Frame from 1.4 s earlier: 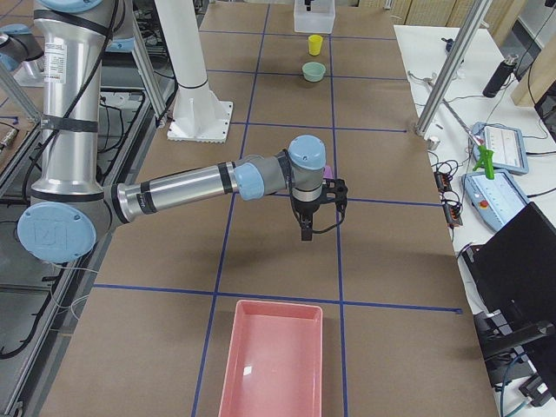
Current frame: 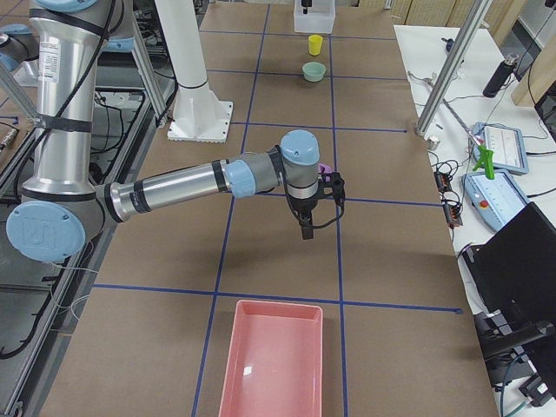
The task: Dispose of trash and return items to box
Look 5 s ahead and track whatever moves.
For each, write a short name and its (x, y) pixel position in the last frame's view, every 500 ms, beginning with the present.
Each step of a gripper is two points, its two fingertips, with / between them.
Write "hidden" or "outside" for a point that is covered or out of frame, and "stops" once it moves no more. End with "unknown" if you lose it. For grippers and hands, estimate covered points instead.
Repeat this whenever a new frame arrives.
purple cloth: (314, 176) (314, 176) (314, 176) (314, 176) (314, 176) (314, 176) (314, 176) (314, 176) (314, 176) (312, 183) (310, 200)
yellow cup: (315, 45) (315, 45) (315, 45) (315, 45) (316, 46) (316, 46) (321, 29) hidden hidden hidden hidden
robot's left gripper: (305, 7)/(301, 13) (312, 6)/(309, 14) (318, 20)/(316, 28) (314, 34)/(312, 43) (312, 43)/(311, 50) (311, 46)/(311, 46) (317, 25)/(317, 25) outside outside outside outside
robot's right gripper: (303, 212)/(307, 237) (304, 213)/(308, 239) (303, 214)/(307, 240) (303, 215)/(306, 241) (302, 215)/(306, 242) (306, 202)/(309, 227) (311, 175)/(312, 197) (310, 160)/(310, 179) (315, 160)/(315, 179) (316, 165)/(315, 173) (326, 160)/(326, 161)

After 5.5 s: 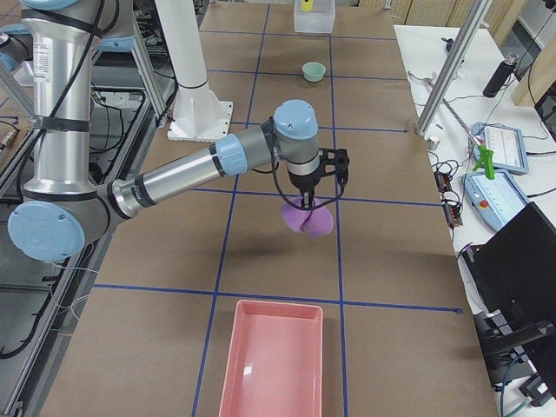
purple cloth: (307, 217) (283, 284) (260, 349) (251, 368) (257, 380) (261, 387) stops
yellow cup: (307, 3) (309, 8) (311, 12) (312, 21) (312, 22) (312, 22) hidden hidden hidden hidden (312, 22)
pale green bowl: (314, 71) (314, 71) (314, 71) (314, 71) (314, 71) (314, 71) (314, 71) (314, 73) (315, 67) (316, 37) (318, 9)
robot's left gripper: (301, 1)/(301, 1) (302, 11)/(302, 11) (306, 14)/(305, 14) (311, 8)/(310, 12) outside/(314, 3) (308, 28)/(310, 36) (306, 53)/(309, 61) (307, 61)/(310, 68) (307, 65)/(307, 65) (316, 34)/(316, 34) (313, 2)/(313, 2)
robot's right gripper: (310, 204)/(310, 205) (281, 273)/(281, 274) (264, 338)/(264, 339) (255, 360)/(255, 361) (245, 366)/(246, 387) (276, 325)/(279, 363) (303, 265)/(305, 297) (304, 255)/(306, 286) (305, 250)/(307, 282) (306, 241)/(308, 271) (307, 224)/(308, 253)

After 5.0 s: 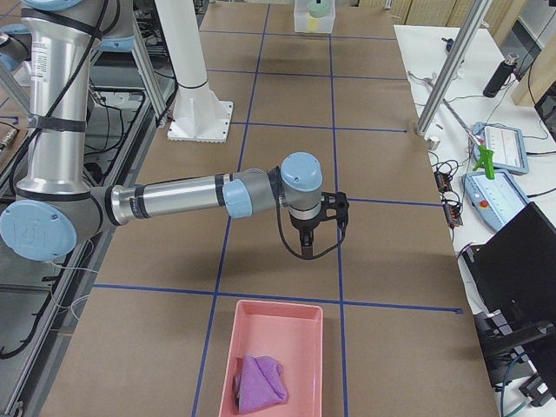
robot's left gripper: (313, 2)/(313, 2) outside outside outside outside outside outside outside/(309, 1) outside/(305, 2) stops
robot's right gripper: (307, 225)/(308, 253) (307, 224)/(308, 251) (306, 225)/(308, 252) (306, 225)/(307, 253) (306, 224)/(307, 252) (308, 217)/(309, 244) (307, 218)/(307, 246) (302, 228)/(303, 255) (302, 225)/(303, 252) (295, 227)/(298, 254) (290, 229)/(295, 256)

